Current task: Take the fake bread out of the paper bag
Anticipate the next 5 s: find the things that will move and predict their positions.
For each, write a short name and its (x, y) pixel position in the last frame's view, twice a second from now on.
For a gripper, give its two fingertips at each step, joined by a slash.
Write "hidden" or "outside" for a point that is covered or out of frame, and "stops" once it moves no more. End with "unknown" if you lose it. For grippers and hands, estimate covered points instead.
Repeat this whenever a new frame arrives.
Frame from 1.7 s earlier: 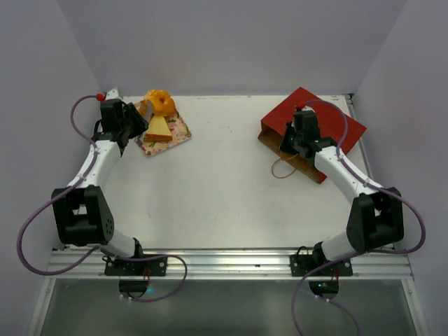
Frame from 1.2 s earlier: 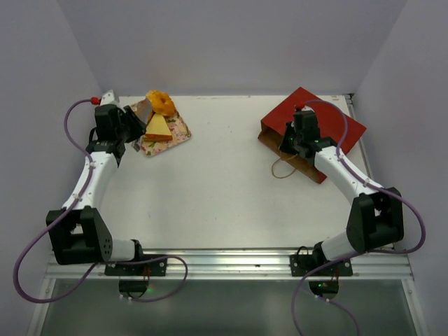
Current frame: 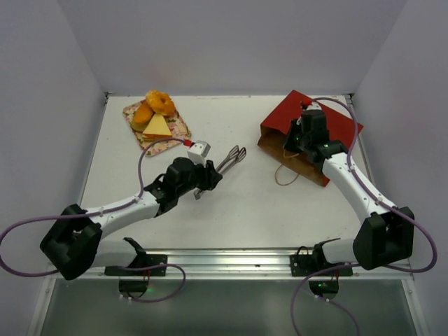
metal tongs: (221, 171) (220, 182) (221, 188) (227, 187) (234, 186) (248, 194) (272, 191) (283, 184) (287, 179) (288, 175) (289, 174)
robot's left gripper: (213, 172)/(221, 175) (213, 186)/(221, 189) (215, 195)/(223, 198) (218, 192)/(226, 194) (228, 188)/(236, 191) (241, 194)/(247, 197) (269, 194)/(274, 196) (280, 183)/(287, 185) (281, 182)/(289, 184) (281, 177)/(288, 178) (283, 178)/(290, 178)

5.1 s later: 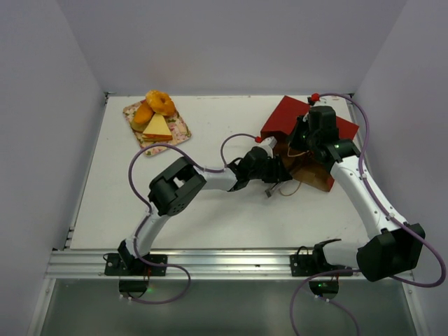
red paper bag: (308, 142) (309, 141) (309, 141) (305, 136) (308, 132) stops
metal tongs: (289, 174) (295, 169) (294, 169) (283, 167) (270, 167) (251, 181) (220, 174) (188, 159) (168, 147) (163, 144) (165, 143)
round pale bread roll: hidden hidden hidden hidden (301, 145) (283, 158) (244, 147) (205, 130) (179, 118) (171, 116) (172, 118)
robot's left gripper: (284, 177)/(291, 177) (290, 174)/(298, 173) (294, 173)/(295, 173) (283, 170)/(283, 170) (270, 170)/(270, 170) (249, 187)/(250, 187) (222, 175)/(223, 175) (184, 166)/(185, 165) (167, 148)/(168, 148) (164, 147)/(165, 147) (164, 149)/(170, 148)
robot's right gripper: (288, 139)/(289, 139) (288, 139)/(289, 139) (288, 139)/(289, 139) (285, 136)/(286, 136) (286, 131)/(286, 131) (285, 130)/(285, 130) (285, 131)/(286, 132) (284, 132)/(285, 132) stops

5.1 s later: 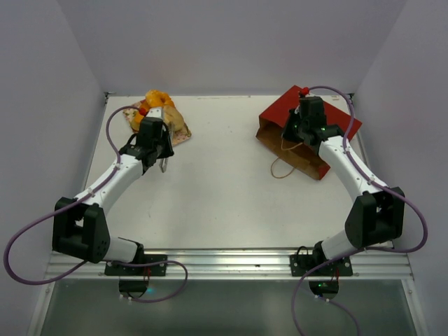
red paper bag: (309, 132) (308, 132) (308, 133) (307, 134) (306, 138) (301, 140) (295, 143) (293, 143) (293, 144) (294, 145) (296, 146)
metal tongs: (166, 143) (165, 139) (182, 143) (223, 159) (245, 164) (250, 164) (248, 162) (254, 161) (262, 155) (267, 151) (271, 149)
robot's left gripper: (165, 149)/(171, 148) (164, 146)/(170, 145) (177, 146)/(184, 146) (224, 164)/(229, 165) (243, 166)/(248, 166) (247, 164)/(252, 165) (244, 164)/(249, 164) (249, 166)/(255, 166) (259, 154)/(264, 154) (262, 150)/(269, 149) (264, 151)/(271, 151)
robot's right gripper: (282, 134)/(282, 134) (282, 134)/(283, 134) (283, 134)/(283, 134) (283, 134)/(283, 134) (285, 137)/(285, 137) (277, 139)/(277, 139) (266, 141)/(267, 141) (263, 139)/(264, 139) stops

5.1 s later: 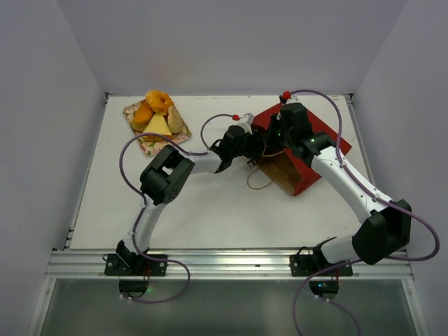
red paper bag: (297, 147) (297, 148) (296, 148) (296, 147) (296, 147) (295, 144) (294, 142) (294, 140) (296, 137) (302, 134) (303, 131)
metal tongs: (272, 148) (267, 156) (266, 162) (269, 164) (274, 166) (276, 161) (276, 158) (275, 156) (273, 157) (268, 162) (257, 173)
long flat bread slice: hidden hidden hidden hidden hidden hidden hidden hidden hidden (293, 138) (286, 146)
robot's left gripper: (265, 150)/(272, 150) (260, 159)/(267, 159) (258, 161)/(264, 161) (267, 166)/(274, 166) (270, 169)/(276, 168) (272, 164)/(279, 162) (269, 163)/(276, 161) (273, 161)/(275, 159) (271, 161)/(273, 159) (266, 165)/(268, 164) (258, 172)/(260, 171)
robot's right gripper: (263, 138)/(264, 139) (264, 138)/(264, 138) (264, 135)/(264, 135) (263, 133)/(264, 134) (265, 132)/(265, 132) (265, 131)/(266, 131) (265, 132)/(266, 132) (265, 133)/(266, 133) (267, 135)/(268, 135) (276, 130)/(277, 130) (274, 128)/(275, 128)

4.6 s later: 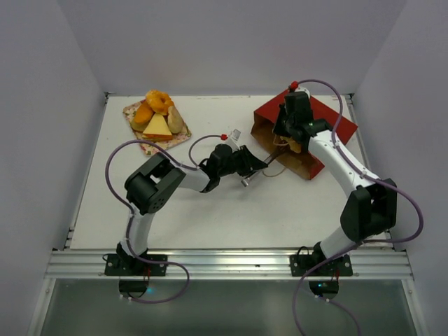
metal tongs: (267, 163) (254, 175) (240, 185) (206, 172) (173, 161) (156, 158) (150, 155) (143, 152) (138, 151) stops
long flat bread slice: (293, 138) (284, 149) (269, 160) (229, 140) (191, 126) (173, 122) (169, 119) (162, 114) (156, 117) stops
robot's left gripper: (265, 166)/(267, 165) (256, 174)/(258, 173) (238, 189)/(241, 188) (203, 175)/(207, 175) (169, 163)/(172, 162) (156, 161)/(159, 160) (151, 159)/(154, 158) (142, 154)/(145, 153) (136, 153)/(139, 151) stops
robot's right gripper: (276, 128)/(277, 128) (274, 127)/(275, 127) (277, 133)/(277, 133) (278, 139)/(279, 139) stops

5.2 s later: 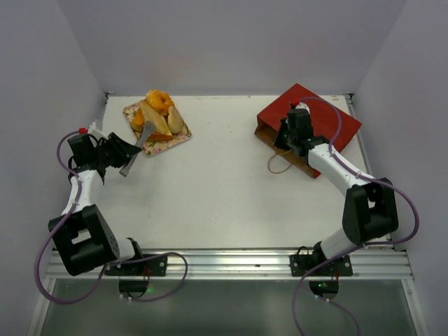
metal tongs: (138, 148) (134, 145) (140, 145) (157, 147) (178, 152) (193, 161) (201, 158) (213, 158) (218, 162) (220, 165) (220, 165)
robot's left gripper: (135, 153)/(140, 149) (130, 150)/(136, 146) (136, 148)/(142, 146) (154, 151)/(161, 149) (175, 156)/(182, 156) (188, 164)/(196, 164) (195, 161)/(203, 162) (207, 160)/(216, 161) (211, 165)/(221, 167) (212, 166)/(225, 168) (208, 163)/(227, 167)
robot's right gripper: (275, 140)/(276, 141) (275, 142)/(276, 142) (276, 143)/(280, 144) (275, 143)/(292, 147) (275, 153)/(294, 157) (263, 170)/(282, 168) stops

